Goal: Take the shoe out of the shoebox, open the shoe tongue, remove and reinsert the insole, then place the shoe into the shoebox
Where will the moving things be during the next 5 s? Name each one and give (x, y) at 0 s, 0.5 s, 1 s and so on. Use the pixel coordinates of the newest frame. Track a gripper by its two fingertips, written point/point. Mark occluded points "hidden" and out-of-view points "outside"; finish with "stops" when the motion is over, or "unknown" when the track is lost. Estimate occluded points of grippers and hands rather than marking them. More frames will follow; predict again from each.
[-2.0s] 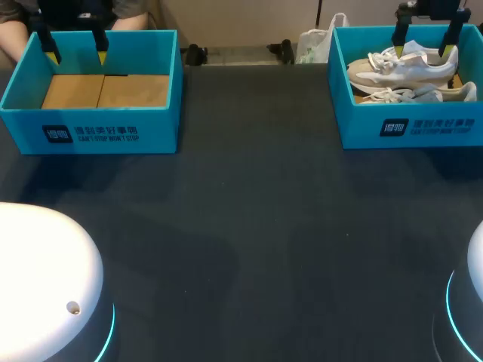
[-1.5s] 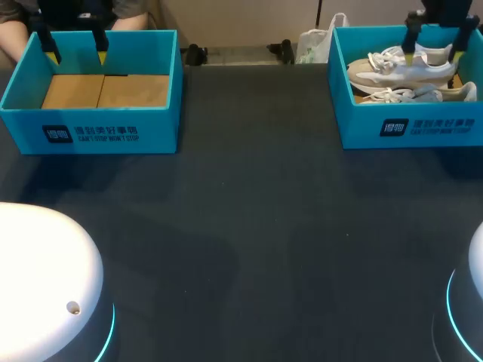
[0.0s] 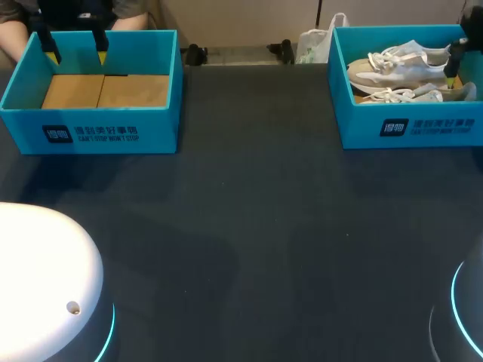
white sneaker: (416, 106) (416, 106) (416, 106) (416, 106) (416, 106) (416, 101) (417, 94) (423, 82) (430, 67) (430, 51) (415, 52)
robot's right gripper: (451, 87)/outside (456, 94)/outside (455, 99)/outside (454, 107)/(481, 105) (452, 110)/(479, 109) (463, 112)/(470, 112) (468, 107)/(474, 107) (479, 90)/outside outside outside outside

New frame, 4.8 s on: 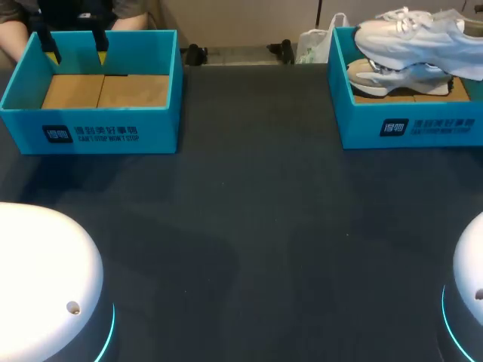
white sneaker: (425, 44) (399, 65) (390, 77) (349, 120) (333, 140) (304, 174) (275, 208) (258, 229) (247, 239) (243, 243) (243, 244)
robot's right gripper: outside (466, 77)/(474, 77) (458, 89)/(466, 90) (420, 129)/(427, 129) (401, 154)/(409, 155) (383, 176)/(391, 177) (347, 217)/(355, 217) (331, 238)/(338, 238) (317, 246)/(325, 246) (312, 250)/(319, 250) (295, 250)/(326, 250)

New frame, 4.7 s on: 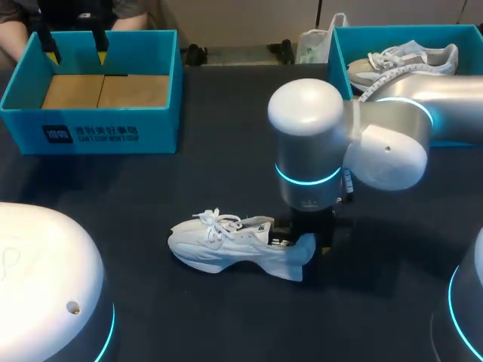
robot's right gripper: (308, 251)/(320, 251) (288, 244)/(329, 246) (303, 222)/(346, 223) (329, 213)/(370, 214) (349, 216)/(381, 207) (363, 227)/(376, 208) (378, 239)/(381, 210) (379, 248)/(381, 216) (386, 261)/(383, 227) (371, 261)/(368, 228) (348, 271)/(348, 237)

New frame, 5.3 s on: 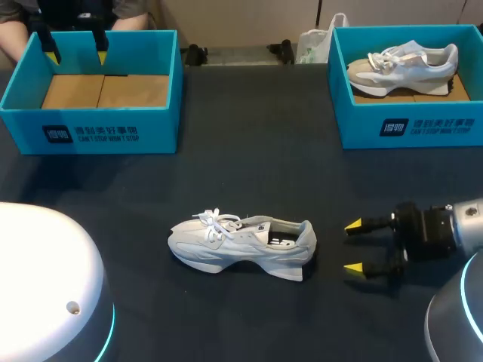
robot's right gripper: (346, 269)/(346, 235) (327, 277)/(334, 244) (313, 273)/(321, 240) (299, 271)/(307, 238) (289, 269)/(297, 237) (280, 269)/(288, 236) (278, 267)/(285, 238) (282, 261)/(283, 232) stops

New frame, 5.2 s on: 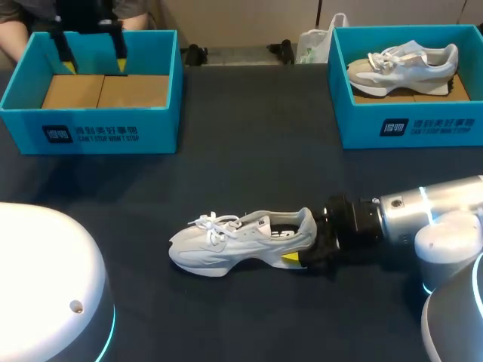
robot's left gripper: (78, 72)/(119, 69) (109, 91)/(152, 89) (116, 108)/(160, 105) (148, 142)/(192, 144) (193, 172)/(238, 174) (200, 172)/(245, 175) (220, 186)/(265, 187) (231, 195)/(275, 197) (236, 208)/(278, 211) (237, 219)/(278, 223) (229, 224)/(269, 231)

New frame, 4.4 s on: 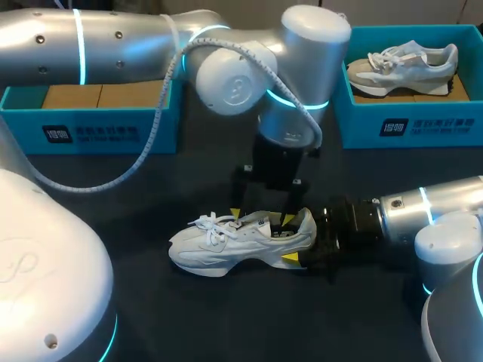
robot's left gripper: (239, 217)/(280, 221) (230, 222)/(270, 229) (228, 226)/(262, 234) (230, 225)/(254, 230) (236, 225)/(251, 227) (240, 223)/(242, 223) (215, 225)/(217, 225) (193, 232)/(195, 231) (183, 242)/(189, 240) (163, 243)/(197, 234) (177, 215)/(214, 210)

